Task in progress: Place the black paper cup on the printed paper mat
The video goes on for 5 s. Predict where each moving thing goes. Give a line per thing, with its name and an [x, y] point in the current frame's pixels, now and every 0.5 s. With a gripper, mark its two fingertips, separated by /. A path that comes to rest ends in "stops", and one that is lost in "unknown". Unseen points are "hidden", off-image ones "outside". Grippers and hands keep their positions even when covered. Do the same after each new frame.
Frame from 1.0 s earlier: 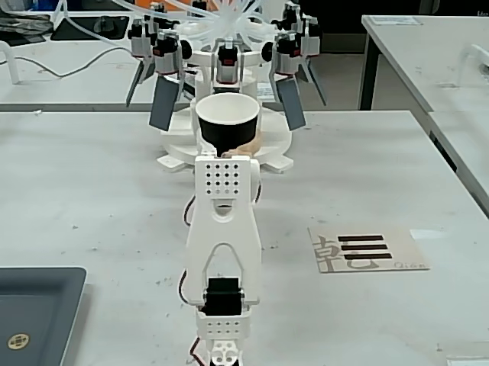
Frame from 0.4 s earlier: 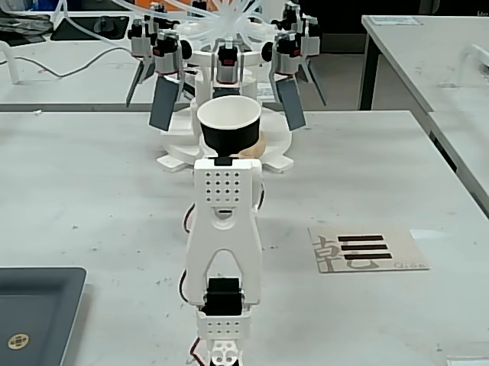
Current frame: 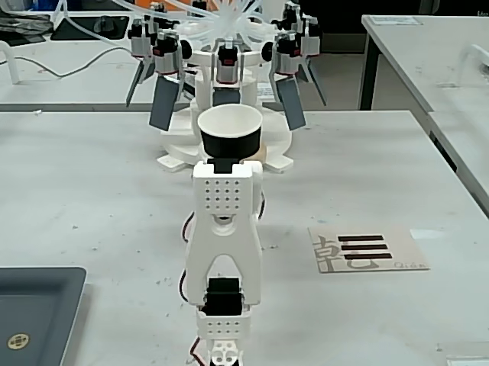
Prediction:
black paper cup: [230, 146] [230, 165] [232, 188] [275, 189] [320, 197] [354, 196] [366, 198] [371, 210] stops
gripper: [236, 155]/[235, 155] [236, 173]/[233, 173] [242, 183]/[234, 183] [282, 187]/[276, 185] [324, 196]/[321, 195] [357, 192]/[355, 191] [369, 192]/[367, 192] [374, 205]/[372, 204] [374, 206]/[371, 205] [376, 208]/[343, 193] [386, 218]/[337, 195]

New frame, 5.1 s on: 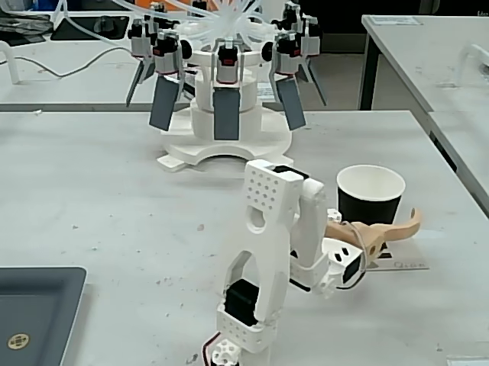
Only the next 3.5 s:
gripper: [385, 217]/[336, 194] [370, 217]/[322, 194] [347, 198]/[313, 185] [281, 172]/[261, 169] [247, 159]/[231, 157] [240, 138]/[233, 138] [240, 135]/[238, 135] [241, 133]/[238, 133]

